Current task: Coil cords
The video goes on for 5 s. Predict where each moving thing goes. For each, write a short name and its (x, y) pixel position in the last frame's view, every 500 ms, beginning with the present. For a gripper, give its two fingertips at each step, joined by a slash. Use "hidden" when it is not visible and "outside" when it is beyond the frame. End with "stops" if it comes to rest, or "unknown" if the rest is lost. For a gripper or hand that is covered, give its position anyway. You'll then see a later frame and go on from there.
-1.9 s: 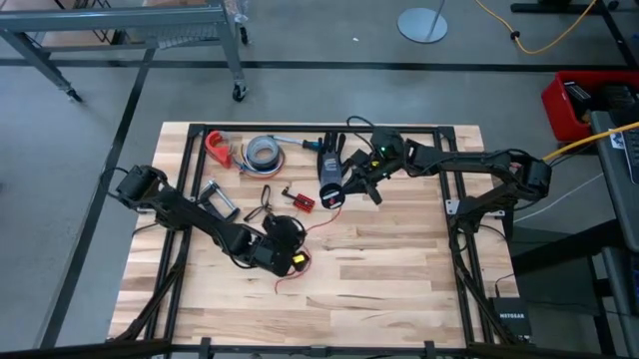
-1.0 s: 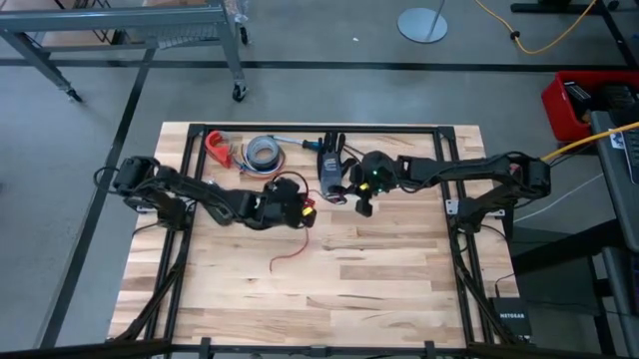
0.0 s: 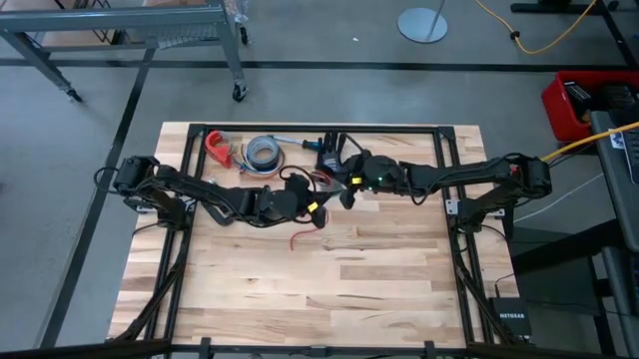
black wire spool: (323, 182) (318, 175) (330, 183) (333, 191) (335, 198) (338, 200) (343, 204) (347, 199) (343, 191) (336, 184) (327, 179)
robot's left gripper: (331, 195)/(331, 195) (325, 203)/(325, 203) (315, 204)/(315, 204) (315, 207)/(315, 207) (312, 210)/(314, 212) (312, 211)/(312, 212) (312, 213)/(312, 213) (313, 208)/(313, 208) (323, 192)/(323, 192) (330, 187)/(330, 187) (334, 195)/(334, 195)
robot's right gripper: (332, 175)/(332, 175) (329, 174)/(329, 174) (339, 181)/(339, 181) (342, 194)/(342, 194) (343, 197)/(343, 197) (345, 197)/(345, 197) (353, 203)/(353, 203) (358, 195)/(358, 195) (358, 186)/(358, 186) (338, 189)/(338, 189) (326, 175)/(326, 175)

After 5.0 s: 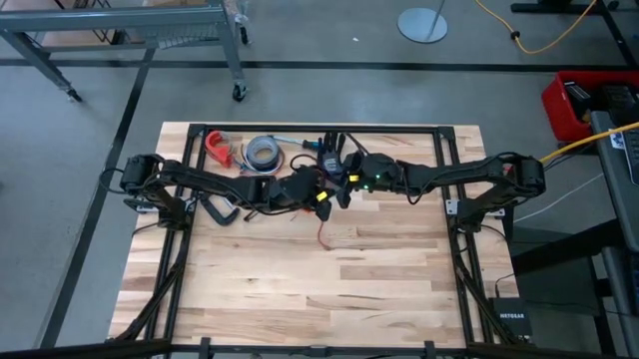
black wire spool: (327, 179) (319, 181) (318, 184) (318, 184) (320, 185) (323, 188) (323, 191) (324, 189) (329, 182) (339, 190) (345, 198)
robot's left gripper: (334, 195)/(334, 195) (331, 200)/(331, 200) (331, 203)/(331, 205) (329, 207)/(331, 211) (323, 218)/(324, 221) (322, 219)/(323, 222) (321, 225)/(321, 227) (321, 224)/(321, 224) (312, 229)/(312, 229) (303, 229)/(303, 229) (292, 223)/(292, 223)
robot's right gripper: (326, 175)/(326, 175) (327, 177)/(327, 177) (326, 182)/(326, 182) (325, 182)/(325, 182) (327, 182)/(327, 182) (330, 187)/(330, 187) (330, 188)/(330, 188) (330, 188)/(330, 188) (335, 176)/(335, 176) (345, 187)/(345, 187) (357, 195)/(357, 195)

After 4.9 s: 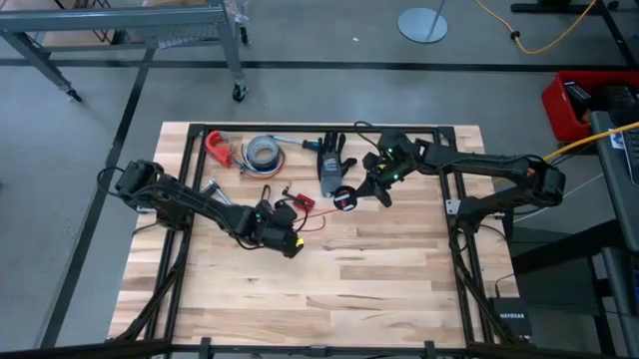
black wire spool: (344, 198) (345, 197) (348, 194) (352, 189) (351, 187) (342, 193) (334, 187) (324, 182) (317, 183) (313, 188) (312, 184)
red wire: (326, 211) (330, 204) (336, 197) (342, 191) (344, 191) (339, 195) (333, 189) (324, 184) (320, 185) (316, 189) (315, 185)
robot's left gripper: (292, 225)/(292, 225) (293, 211)/(293, 211) (315, 193)/(315, 193) (329, 184)/(329, 184) (334, 197)/(334, 197) (334, 194)/(334, 194) (338, 198)/(338, 198) (334, 207)/(334, 207) (327, 203)/(327, 203) (322, 201)/(322, 201) (324, 197)/(324, 197)
robot's right gripper: (355, 196)/(355, 196) (357, 194)/(357, 194) (360, 191)/(360, 191) (364, 190)/(364, 190) (364, 186)/(364, 186) (353, 193)/(353, 193) (341, 186)/(341, 186) (334, 178)/(334, 178) (327, 184)/(327, 184) (322, 189)/(322, 189) (321, 185)/(321, 185)

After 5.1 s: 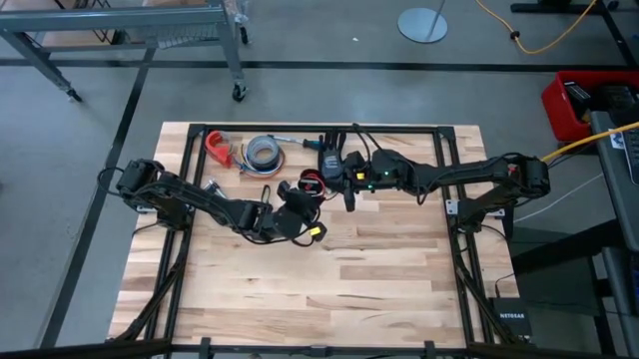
black wire spool: (312, 182) (310, 177) (312, 188) (318, 204) (321, 210) (321, 205) (321, 202) stops
red wire: (315, 184) (313, 181) (316, 192) (318, 204) (321, 212) (326, 214) (332, 215) (331, 213) stops
robot's left gripper: (324, 197)/(324, 197) (326, 197)/(326, 197) (322, 205)/(322, 205) (320, 213)/(321, 214) (318, 223)/(320, 227) (314, 234)/(315, 236) (315, 234)/(316, 236) (322, 237)/(324, 240) (325, 236)/(327, 239) (327, 242)/(328, 245) (318, 237)/(321, 243)
robot's right gripper: (320, 182)/(320, 182) (320, 176)/(320, 176) (320, 187)/(320, 187) (325, 203)/(325, 203) (328, 208)/(328, 208) (328, 204)/(328, 204) (327, 200)/(327, 200) (324, 190)/(324, 190) (323, 193)/(323, 193) stops

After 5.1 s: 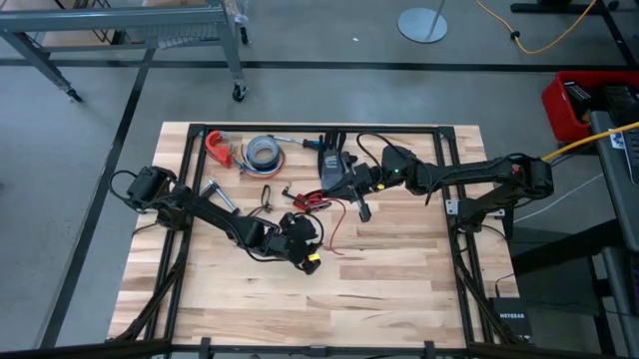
robot's left gripper: (318, 236)/(322, 243) (325, 236)/(329, 244) (325, 237)/(329, 244) (327, 236)/(331, 243) (326, 229)/(331, 235) (327, 228)/(331, 235) (326, 228)/(331, 235) (327, 228)/(331, 235) (327, 228)/(331, 235) (320, 231)/(320, 231) (298, 231)/(298, 231)
robot's right gripper: (322, 195)/(322, 195) (321, 188)/(321, 188) (321, 188)/(321, 188) (322, 190)/(321, 190) (322, 193)/(322, 193) (321, 189)/(321, 189) (321, 189)/(321, 188) (321, 189)/(321, 189) (320, 186)/(320, 186) (322, 189)/(322, 189) (334, 203)/(334, 203)

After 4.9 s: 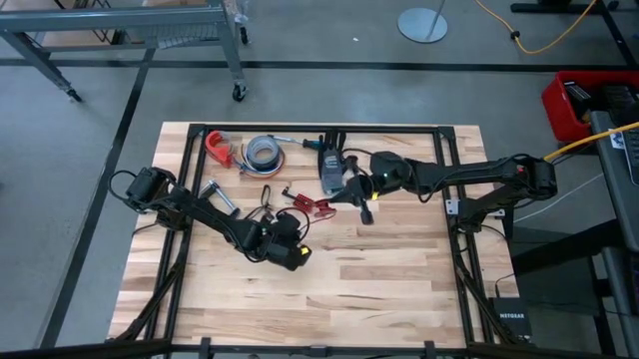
black wire spool: (323, 207) (330, 202) (337, 197) (333, 195) (326, 194) (318, 182) (310, 173) (310, 177) (315, 196) (320, 203) (323, 207)
red wire: (321, 212) (326, 206) (331, 199) (329, 197) (326, 197) (319, 185) (313, 178) (310, 177) (313, 196) (318, 203) (321, 206)
robot's left gripper: (301, 232)/(301, 232) (296, 219)/(296, 219) (310, 205)/(310, 205) (321, 192)/(321, 192) (323, 188)/(323, 188) (326, 195)/(326, 195) (326, 199)/(326, 199) (316, 206)/(316, 206) (306, 208)/(306, 208) (307, 209)/(307, 209) (306, 210)/(308, 212)
robot's right gripper: (331, 201)/(331, 201) (344, 203)/(344, 202) (349, 192)/(349, 192) (341, 196)/(341, 196) (332, 198)/(332, 198) (325, 183)/(326, 183) (319, 174)/(319, 174) (319, 175)/(319, 175) (324, 198)/(324, 198) (333, 211)/(333, 211) (332, 211)/(332, 211)

